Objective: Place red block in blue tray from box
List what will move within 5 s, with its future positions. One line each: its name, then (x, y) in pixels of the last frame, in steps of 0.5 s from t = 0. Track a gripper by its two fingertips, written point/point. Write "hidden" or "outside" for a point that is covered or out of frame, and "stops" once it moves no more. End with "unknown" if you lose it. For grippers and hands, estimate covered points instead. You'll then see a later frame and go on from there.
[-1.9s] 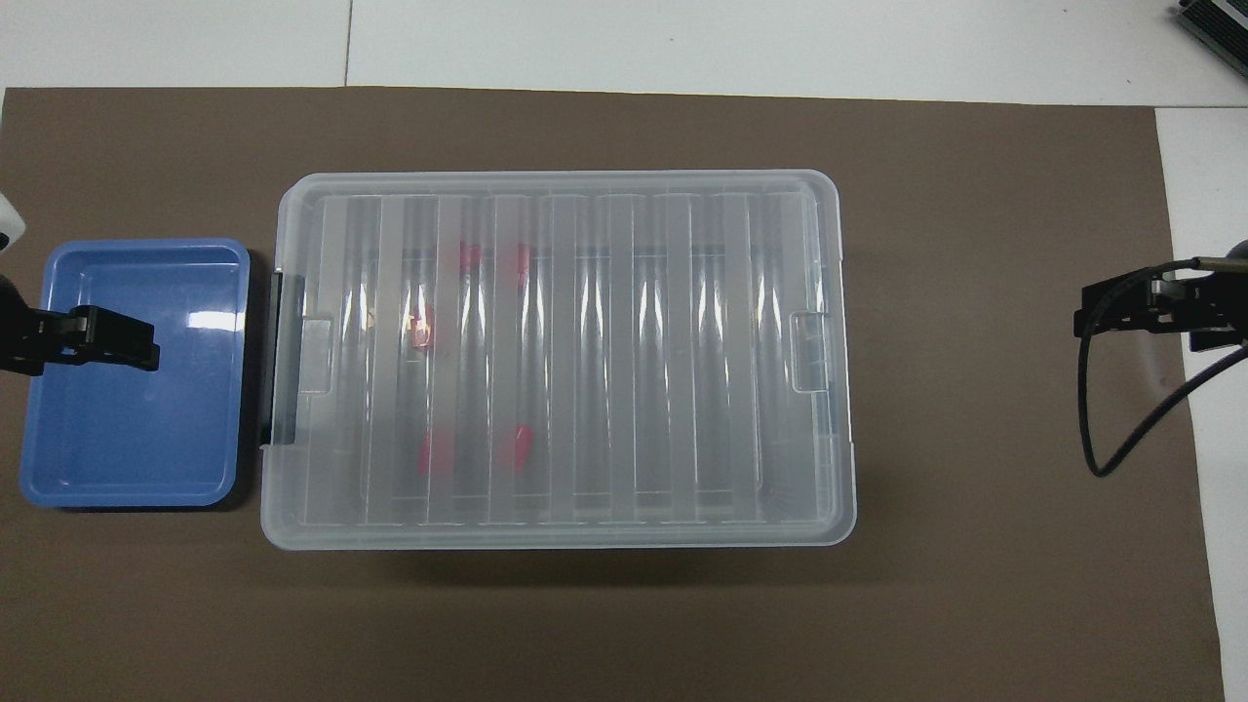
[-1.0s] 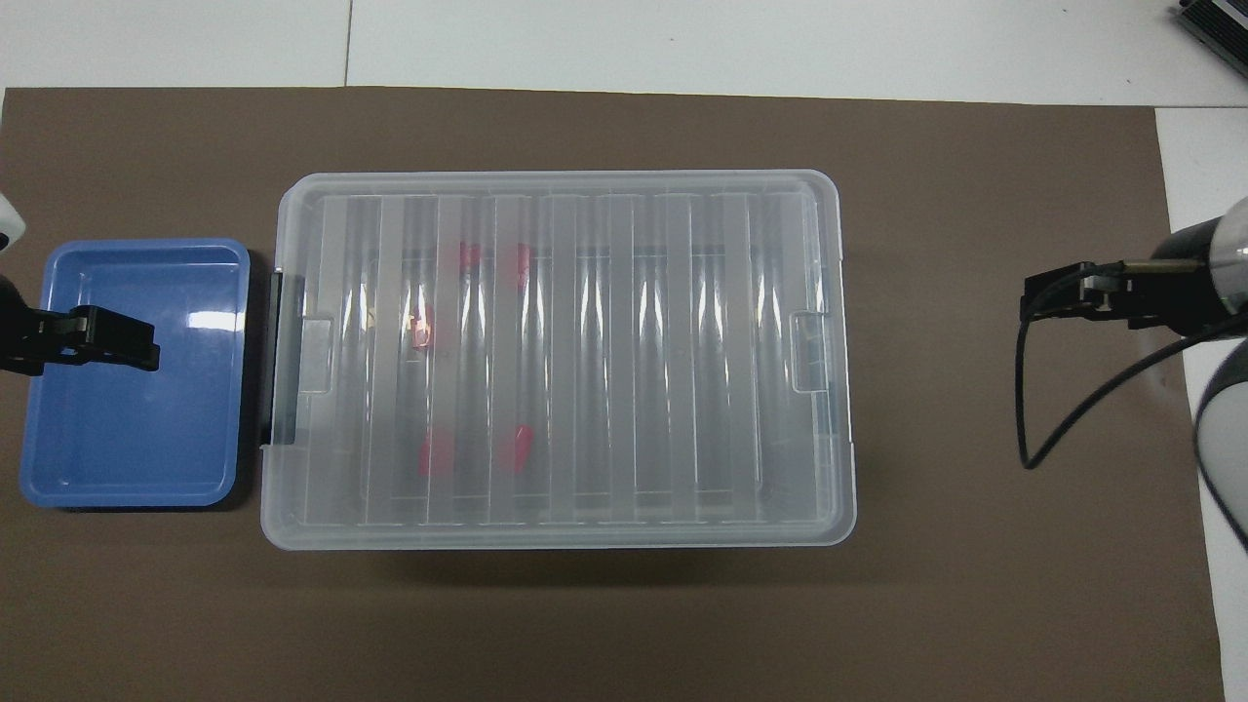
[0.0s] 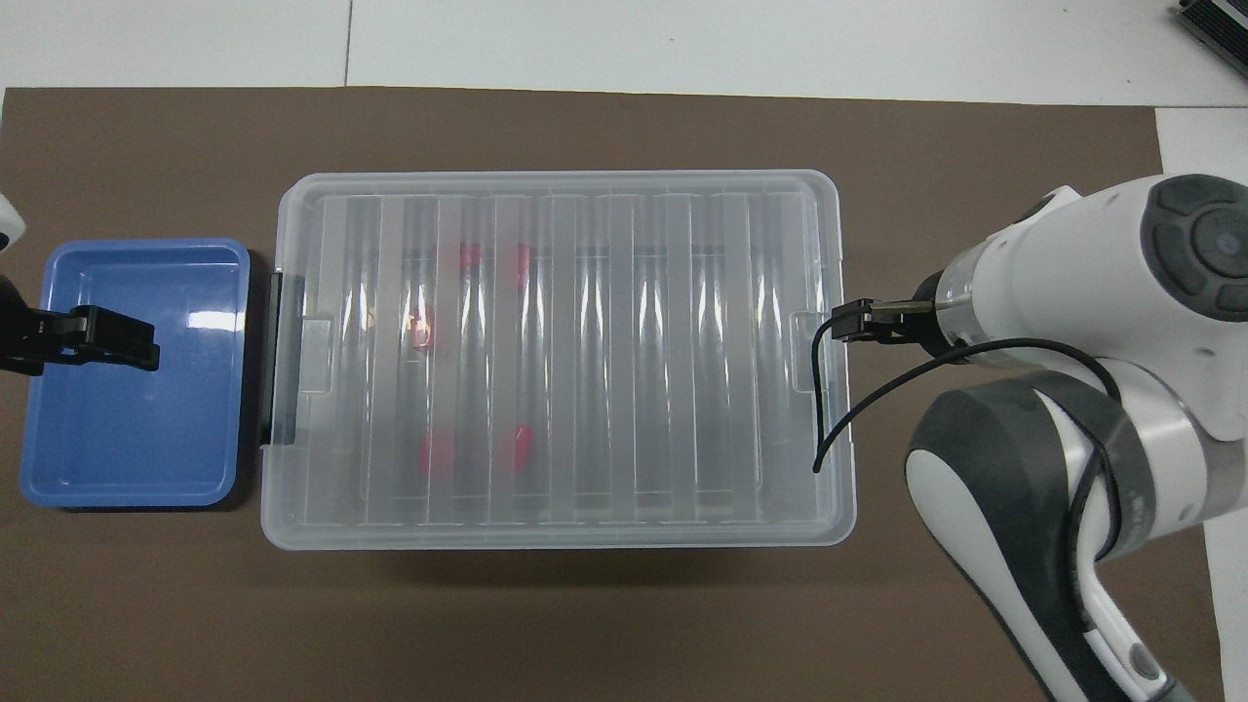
clear plastic box lid: (560, 359) (560, 359) (560, 359) (583, 358) (615, 357) (660, 355) (686, 355) (731, 355) (770, 355) (793, 355) (803, 355)
robot's right gripper: (944, 334)/(860, 330) (915, 328)/(836, 325) (905, 335)/(829, 333) (919, 335)/(842, 332) (967, 325)/(890, 324) (1015, 325)/(937, 323) (1056, 327)/(977, 324) (1093, 327)/(1013, 325) (1120, 331)/(1039, 326) (1149, 337)/(1067, 328) (1139, 335)/(1058, 327)

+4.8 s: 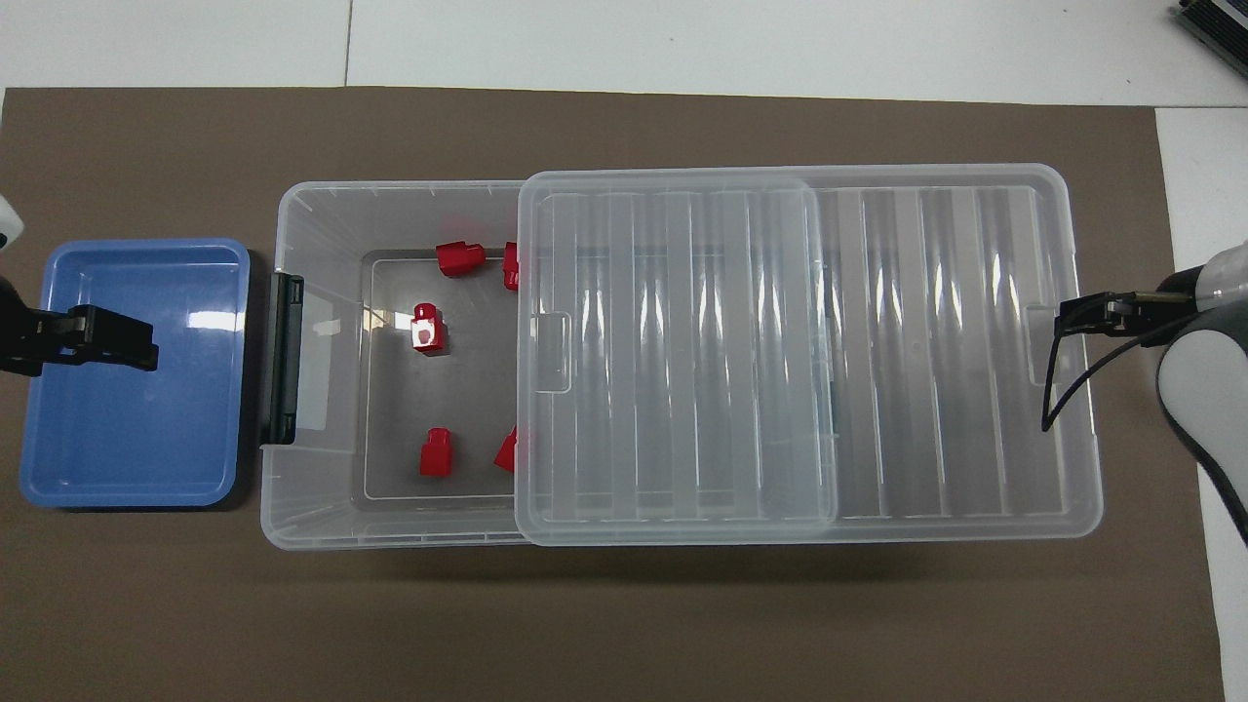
robot's left gripper: (142, 355)/(33, 362) (163, 356)/(54, 360) (258, 313)/(160, 325) (377, 311)/(294, 336) (392, 304)/(318, 331) (434, 311)/(362, 331) (444, 312)/(375, 327) (451, 318)/(382, 327) (457, 325)/(390, 331) (444, 326)/(410, 329) (433, 319)/(407, 321)
robot's right gripper: (1149, 337)/(1068, 328) (1132, 328)/(1050, 322) (1151, 329)/(1061, 323) (1148, 320)/(1050, 310) (1189, 318)/(1082, 308) (1176, 324)/(1069, 315) (1174, 327)/(1067, 319) stops

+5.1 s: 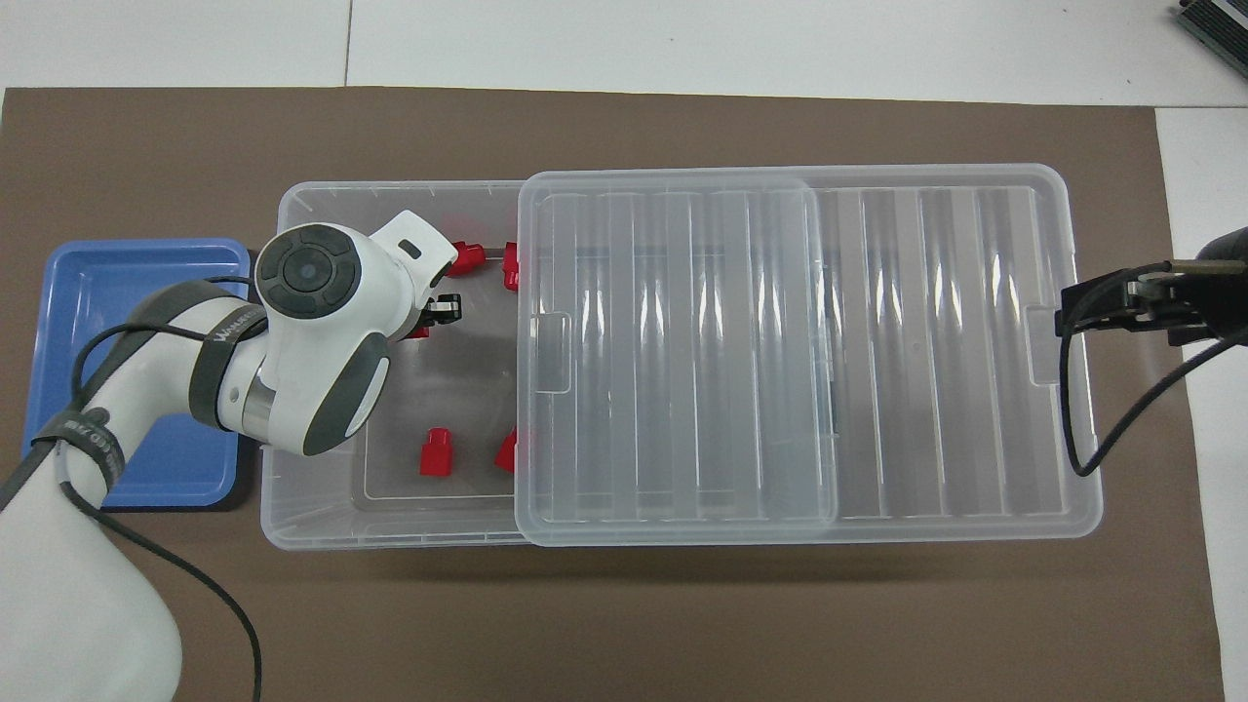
clear plastic box lid: (803, 355) (803, 355) (803, 355) (803, 355) (803, 355) (803, 355) (803, 355) (803, 355) (787, 356) (735, 357) (684, 357)
red block: (415, 316) (378, 318) (319, 315) (124, 312) (48, 318) (81, 319) (117, 334) (137, 335) (165, 336) (182, 335) (187, 339)
robot's left gripper: (426, 314)/(399, 316) (391, 316)/(361, 319) (341, 313)/(307, 316) (138, 316)/(101, 314) (45, 329)/(10, 323) (105, 324)/(73, 319) (134, 342)/(105, 340) (157, 338)/(131, 336) (176, 338)/(150, 336) (198, 340)/(173, 338) (199, 340)/(174, 338)
robot's right gripper: (1170, 333)/(1065, 325) (1170, 333)/(1065, 325) (1169, 340)/(1064, 331) (1175, 342)/(1069, 333) (1157, 328)/(1088, 320) (1121, 316)/(1120, 316) (1139, 315)/(1138, 314) (1103, 302)/(1102, 302) (1073, 301)/(1073, 301) (1023, 309)/(1022, 310) (970, 311)/(969, 311)

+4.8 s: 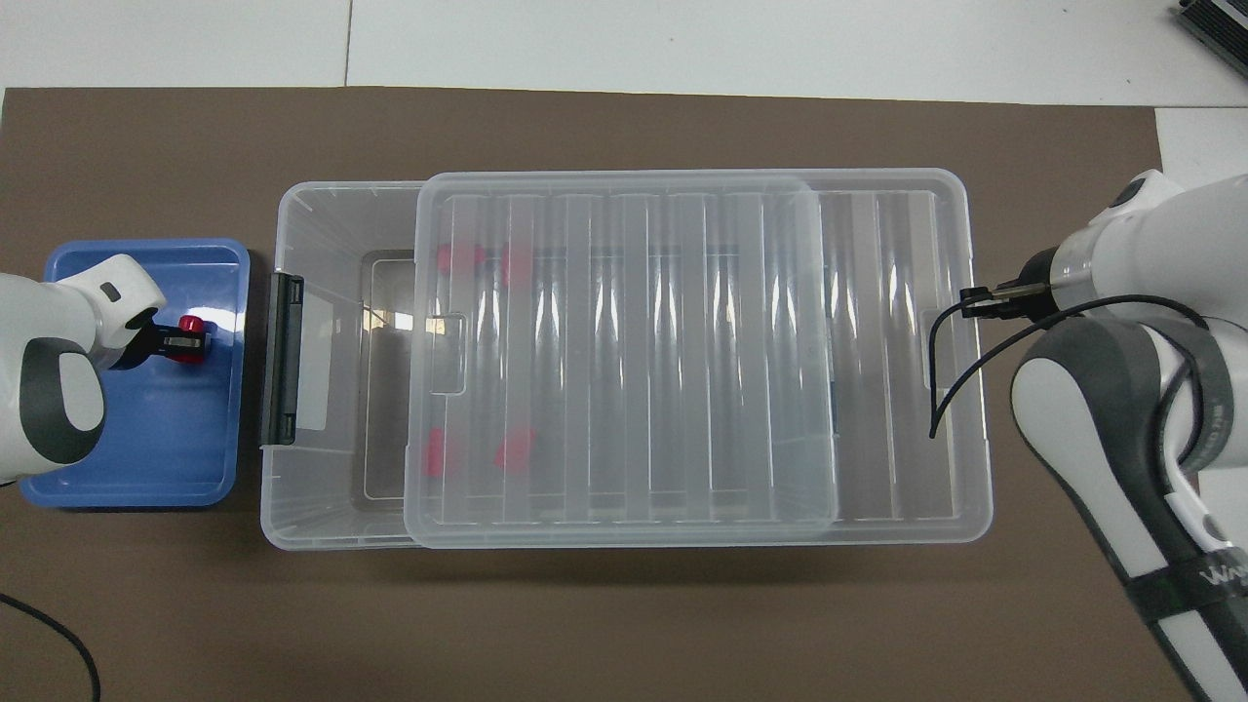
clear plastic box lid: (696, 357) (662, 357) (615, 358) (590, 359) (573, 359) (562, 359) stops
robot's left gripper: (199, 341)/(174, 339) (213, 343)/(159, 338) (218, 342)/(150, 336) (189, 326)/(117, 318) (172, 316)/(95, 305) (182, 309)/(104, 297) (116, 313)/(22, 295) (173, 344)/(60, 328) (148, 342)/(32, 330) (95, 358)/outside (127, 366)/(13, 360)
robot's right gripper: (987, 310)/(987, 310) (936, 315)/(936, 316) (907, 322)/(906, 322) (889, 330)/(888, 330) (878, 334)/(877, 334) (860, 340)/(860, 340) (861, 340)/(860, 340) (906, 333)/(905, 333) (997, 310)/(944, 311) (1101, 297)/(999, 301) (1147, 325)/(1037, 323)

